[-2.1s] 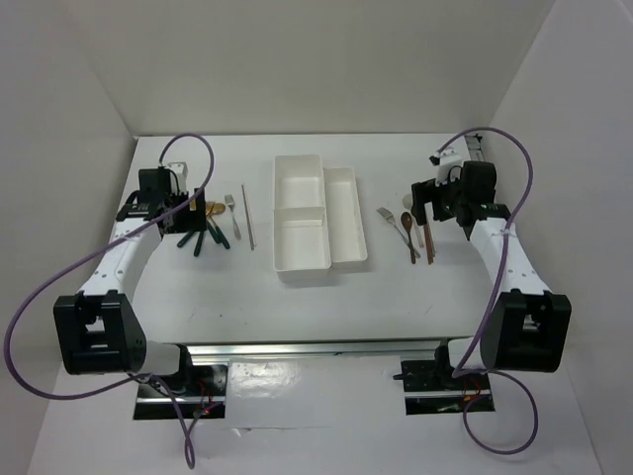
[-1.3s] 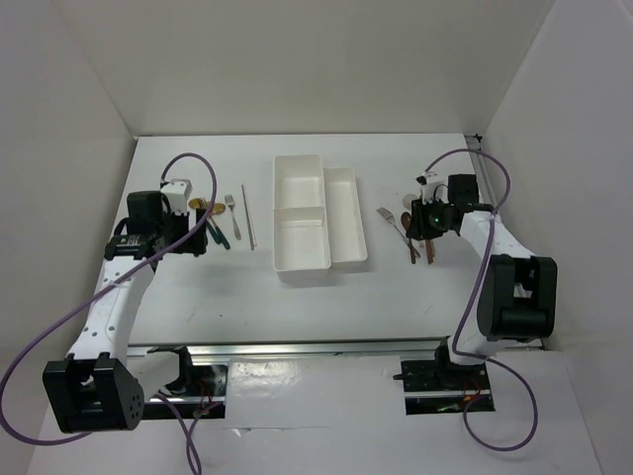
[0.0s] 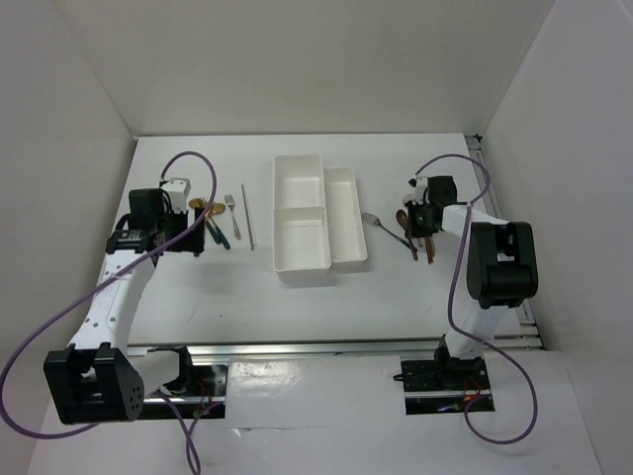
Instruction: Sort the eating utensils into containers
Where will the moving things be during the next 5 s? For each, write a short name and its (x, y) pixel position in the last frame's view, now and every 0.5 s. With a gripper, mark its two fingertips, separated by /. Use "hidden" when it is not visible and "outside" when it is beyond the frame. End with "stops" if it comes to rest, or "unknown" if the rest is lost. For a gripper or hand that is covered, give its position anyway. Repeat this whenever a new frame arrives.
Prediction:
brown wooden spoon: (407, 235) (367, 228) (307, 221) (297, 231) (303, 243) stops
gold fork with green handle: (203, 229) (203, 229) (203, 229) (203, 229) (203, 229) (203, 229) (203, 229) (203, 229) (202, 228) (201, 211) (231, 152)
robot's left gripper: (169, 238)/(202, 240) (169, 236)/(203, 239) (167, 237)/(201, 239) (164, 242)/(197, 243) (166, 243)/(199, 245) (167, 246)/(201, 248) (184, 241)/(198, 244) (190, 233)/(200, 235) (197, 233)/(203, 234) (201, 223)/(202, 223) (223, 136)/(224, 136)
robot's right gripper: (407, 234)/(407, 234) (383, 176)/(383, 176) (306, 215)/(306, 215) (301, 238)/(301, 238) (297, 233)/(306, 226) (392, 205)/(400, 203) stops

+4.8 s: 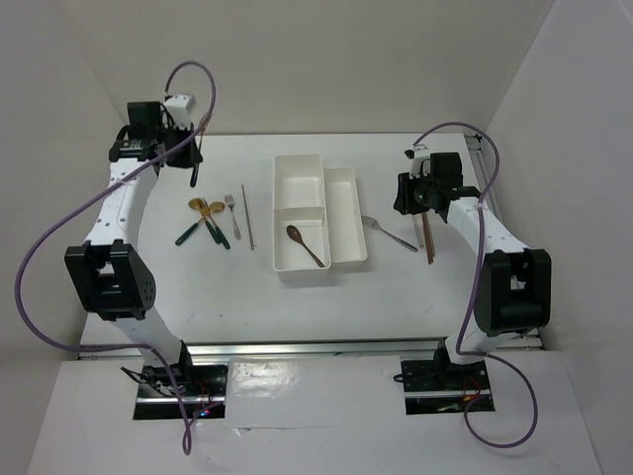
gold fork with green handle: (200, 151) (267, 152) (300, 164) (303, 182) (298, 183) (295, 162) (295, 174) (303, 187) stops
robot's left gripper: (201, 159)/(201, 159) (267, 150)/(267, 150) (301, 169)/(302, 170) (299, 194)/(299, 194) (294, 189)/(295, 189) (291, 169)/(292, 169) (290, 179)/(292, 180) (278, 171)/(297, 181) (245, 133)/(269, 143) (202, 168)/(230, 175) (184, 168)/(214, 173)
robot's right gripper: (395, 206)/(402, 204) (398, 201)/(406, 199) (405, 205)/(413, 203) (409, 209)/(417, 207) (409, 214)/(417, 212) (408, 219)/(415, 217) (407, 220)/(415, 219) (406, 217)/(415, 215) (394, 241)/(403, 234) (382, 236)/(391, 228) (377, 221)/(377, 221)

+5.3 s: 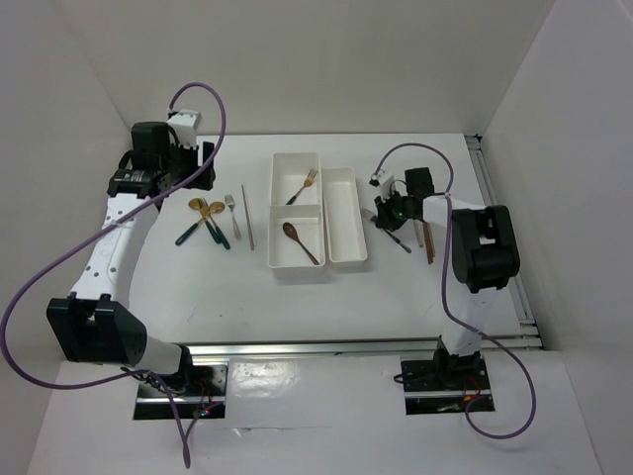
large silver fork: (386, 231) (404, 188) (336, 156) (302, 163) (291, 171) (293, 175) (297, 179) (297, 186) stops
robot's left gripper: (185, 170)/(214, 175) (189, 186)/(217, 191) (184, 188)/(213, 193) (177, 205)/(207, 210) (172, 209)/(203, 214) (169, 209)/(200, 214) (170, 210)/(201, 215) (177, 222)/(207, 227) (183, 215)/(212, 219) (188, 227)/(205, 233) (180, 218)/(193, 226)
robot's right gripper: (378, 224)/(378, 224) (400, 182)/(400, 182) (333, 144)/(333, 144) (292, 154)/(292, 154) (284, 165)/(284, 165) (292, 171)/(292, 171) (293, 185)/(306, 170) (323, 138)/(329, 132) (395, 182)/(396, 181) (398, 183)/(400, 182) (400, 185)/(403, 183)

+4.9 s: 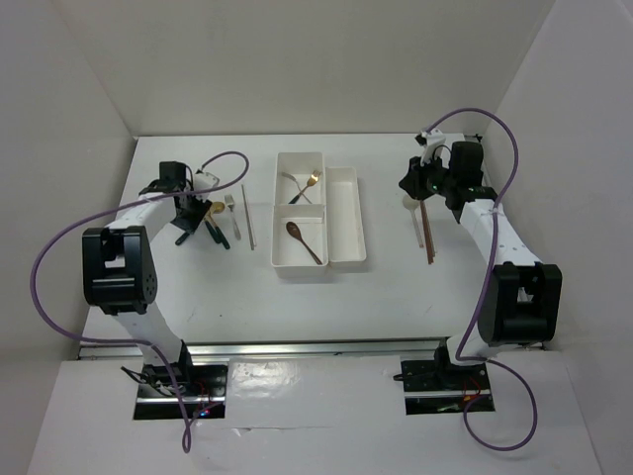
gold spoon with green handle: (201, 223) (201, 223) (201, 223) (202, 223) (231, 219) (284, 213) (298, 225) (302, 230) (299, 235) (295, 238) (295, 238)
robot's left gripper: (179, 221)/(194, 229) (186, 217)/(196, 223) (187, 225)/(197, 231) (195, 229)/(198, 231) (200, 171)/(205, 171) (278, 217)/(281, 217) (290, 236)/(293, 238) (294, 238)/(298, 239) (289, 239)/(298, 244) (284, 189)/(304, 200) (250, 174)/(277, 189)
robot's right gripper: (400, 183)/(403, 182) (400, 188)/(403, 187) (400, 187)/(403, 186) (400, 186)/(403, 185) (399, 186)/(402, 184) (400, 190)/(404, 188) (401, 195)/(405, 193) (404, 198)/(408, 196) (403, 200)/(411, 197) (402, 212)/(417, 207) (398, 199)/(414, 196)

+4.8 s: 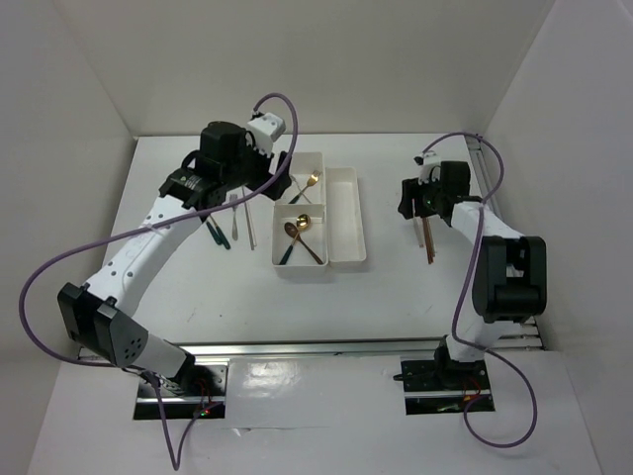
white spoon: (414, 220) (414, 220) (414, 220) (411, 210) (409, 205) (409, 205) (409, 205) (409, 202) (410, 197) (353, 174) (322, 193)
robot's left gripper: (264, 165)/(290, 181) (237, 173)/(265, 187) (231, 173)/(259, 185) (230, 171)/(257, 183) (230, 171)/(258, 183) (231, 172)/(259, 184) (228, 172)/(256, 183) (222, 171)/(251, 182) (222, 170)/(250, 181) (202, 190)/(234, 197) (164, 202)/(197, 201)
robot's right gripper: (399, 208)/(417, 204) (400, 194)/(416, 192) (402, 198)/(418, 196) (404, 206)/(417, 204) (411, 202)/(411, 202) (406, 198)/(421, 195) (400, 188)/(415, 185) (395, 189)/(407, 186) (395, 185)/(407, 182) (334, 139)/(346, 134) (283, 183)/(294, 178)

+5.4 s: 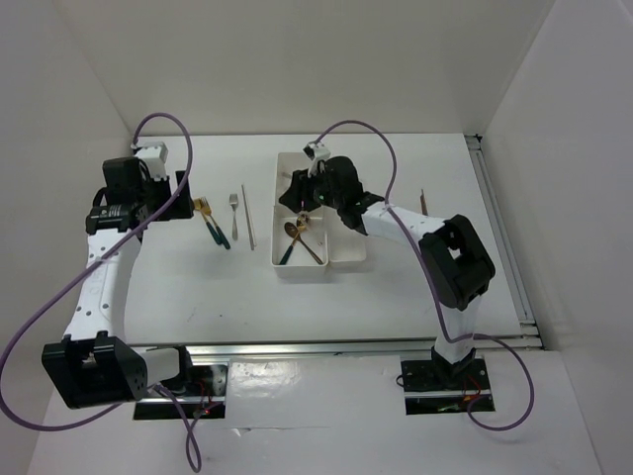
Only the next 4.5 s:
white spoon: (305, 219) (302, 229) (291, 237) (286, 240) stops
gold spoon with green handle: (206, 221) (206, 221) (206, 221) (206, 221) (206, 221) (206, 221) (200, 223) (204, 204) (238, 185) (268, 212)
robot's left gripper: (158, 206)/(192, 204) (158, 208)/(191, 206) (164, 213)/(196, 211) (198, 232)/(211, 231) (197, 223)/(209, 222) (202, 228)/(212, 227) (205, 231)/(209, 230) (188, 219)/(188, 219) (227, 196)/(227, 196) (280, 233)/(280, 233)
robot's right gripper: (279, 200)/(290, 195) (280, 212)/(290, 208) (286, 204)/(302, 196) (333, 141)/(347, 133) (367, 164)/(382, 156) (371, 166)/(386, 159) (373, 168)/(388, 160) (374, 170)/(387, 163) (372, 188)/(389, 180) (378, 188)/(395, 180)

